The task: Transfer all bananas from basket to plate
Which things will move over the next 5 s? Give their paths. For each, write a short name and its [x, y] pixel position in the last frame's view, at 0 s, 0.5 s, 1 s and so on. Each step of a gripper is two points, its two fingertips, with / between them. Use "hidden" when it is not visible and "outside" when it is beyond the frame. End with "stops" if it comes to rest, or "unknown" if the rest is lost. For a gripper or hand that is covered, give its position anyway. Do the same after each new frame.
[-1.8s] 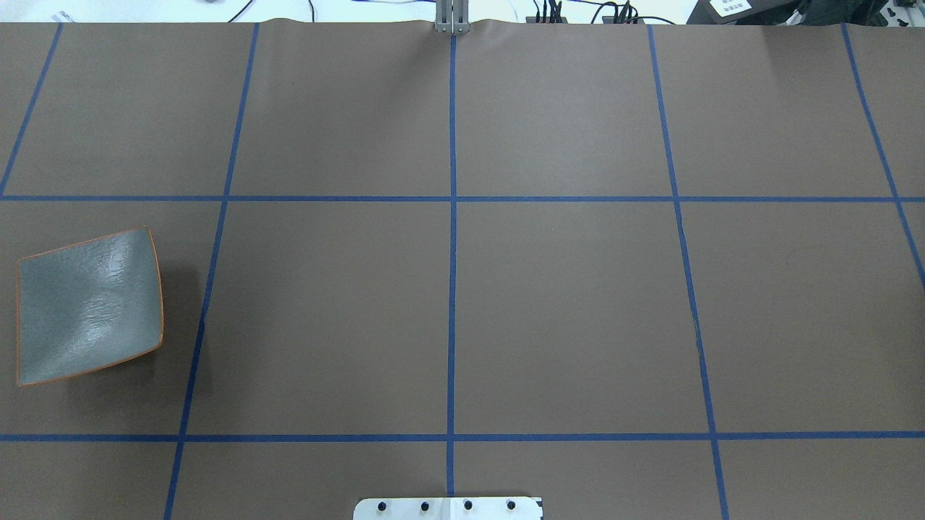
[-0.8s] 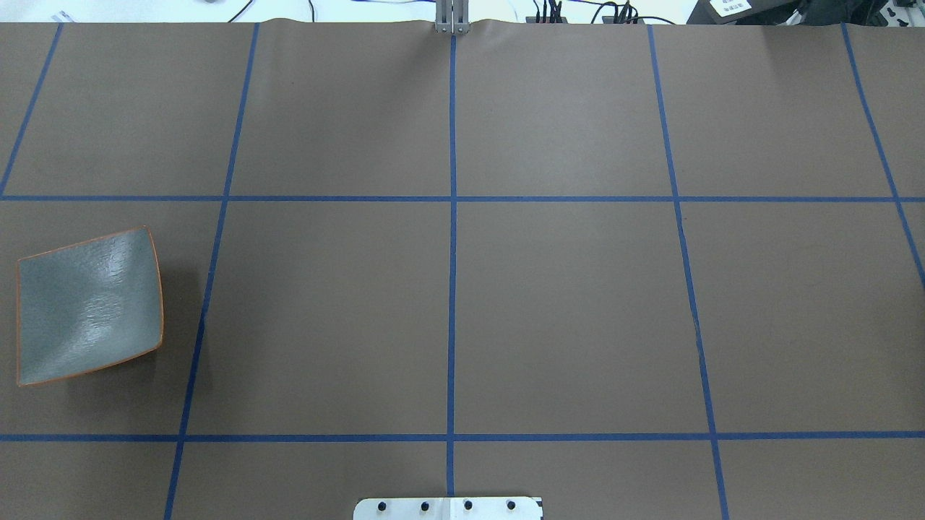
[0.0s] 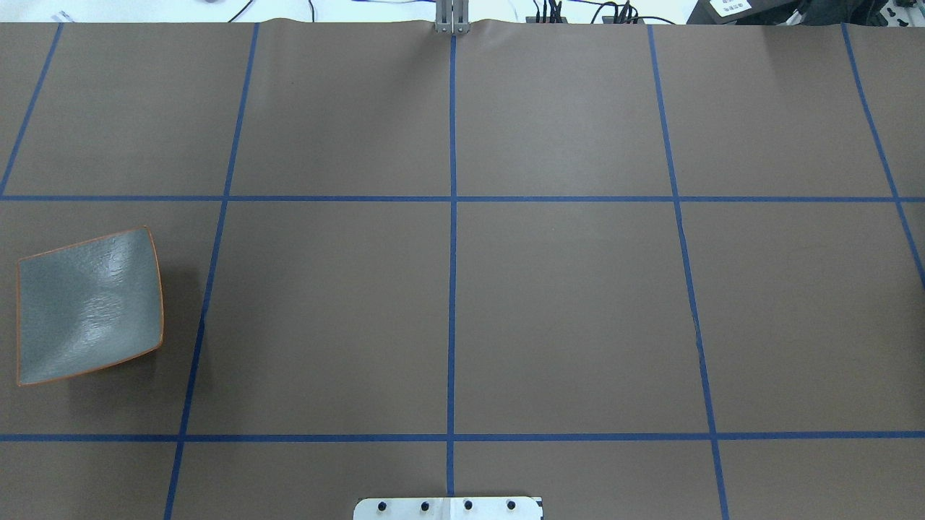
yellow banana with dark tip: hidden hidden hidden [921, 153] [850, 179] [766, 182] [662, 194] [580, 209] [551, 213] [523, 217] [512, 225]
robot's left gripper: outside outside outside outside outside/[10, 136] outside/[36, 141] [39, 134]/[91, 127] [133, 139]/[183, 126] [269, 175]/[317, 164] [390, 236]/[442, 233] [432, 239]/[481, 240]
robot's right gripper: outside outside outside outside [843, 159]/[859, 166] [748, 162]/[769, 168] [655, 174]/[679, 179] [563, 187]/[587, 195] [527, 193]/[551, 204] [514, 188]/[538, 201] [505, 198]/[529, 212]

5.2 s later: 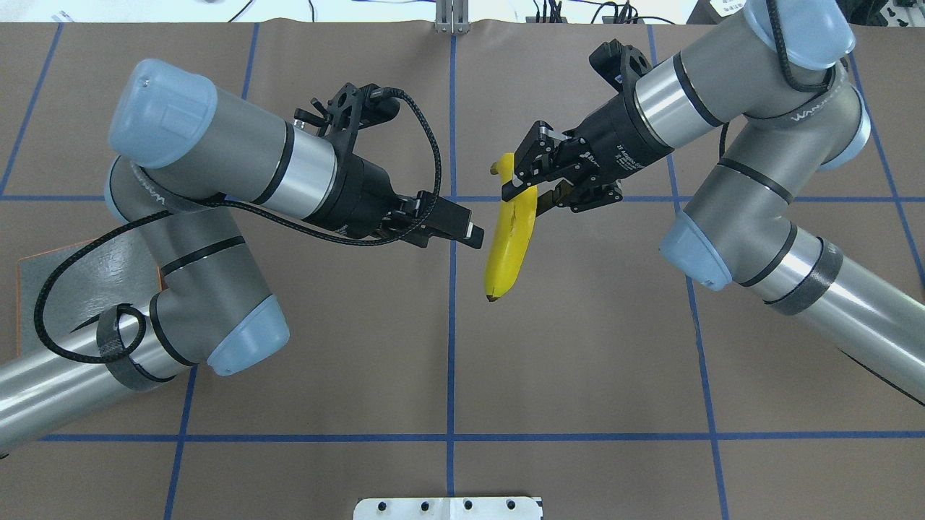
yellow banana with dark tip: [510, 228] [506, 242] [505, 248] [504, 250] [503, 251] [438, 255] [310, 248] [170, 253] [101, 269] [79, 282] [73, 289]
robot's left gripper: [450, 245]/[500, 248] [483, 258]/[536, 263] [486, 258]/[537, 263] [500, 264]/[535, 267] [508, 269]/[531, 270] [458, 275]/[479, 274] [294, 261]/[312, 258] [158, 268]/[177, 268] [104, 290]/[125, 290] [87, 303]/[110, 301] [82, 308]/[105, 306]
robot's right gripper: [502, 203]/[526, 217] [498, 208]/[523, 222] [499, 216]/[523, 229] [496, 215]/[520, 229] [490, 206]/[530, 228] [506, 188]/[557, 219] [559, 175]/[602, 204] [590, 162]/[631, 189] [601, 165]/[642, 191] [608, 168]/[648, 194] [608, 169]/[649, 195]

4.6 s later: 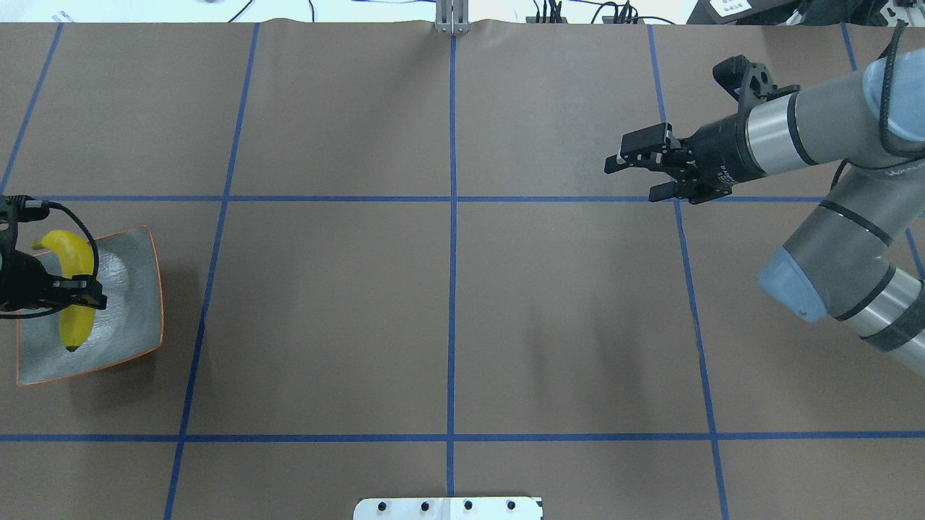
yellow banana with dark tip: [74, 286] [72, 290] [97, 290] [103, 290] [99, 290] stops
robot's left gripper: [85, 305]/[108, 303] [81, 309]/[104, 307] [70, 310]/[108, 308] [69, 304]/[109, 302] [26, 281]/[66, 281] outside/[31, 267] stops
robot's right gripper: [608, 169]/[649, 195] [608, 169]/[648, 195] [612, 172]/[653, 198] [633, 174]/[673, 200] [722, 191]/[762, 210] [858, 197]/[899, 208] outside outside outside outside outside

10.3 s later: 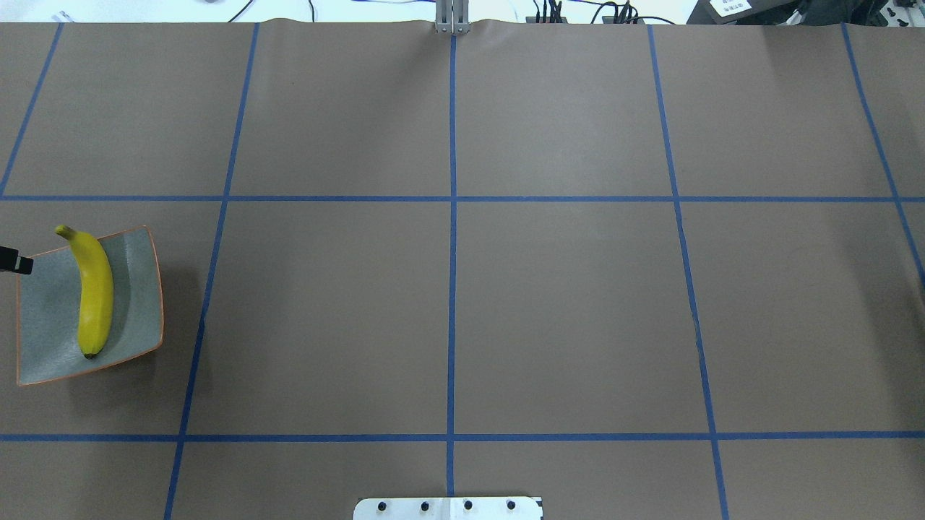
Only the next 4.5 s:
bright yellow curved banana: hidden hidden hidden hidden hidden [884, 195] [764, 186] [620, 203] [530, 220] [484, 234]
robot's left gripper: outside/[34, 268] outside/[34, 268] outside/[34, 267] outside/[35, 266] outside/[41, 263] [40, 236]/[87, 232] [114, 225]/[158, 213] [218, 224]/[261, 206] [302, 238]/[346, 220] [349, 258]/[396, 244]
robot's right gripper: outside outside outside outside outside [866, 180]/[883, 174] [709, 171]/[729, 170] [594, 185]/[615, 186] [517, 199]/[537, 199] [471, 208]/[492, 207]

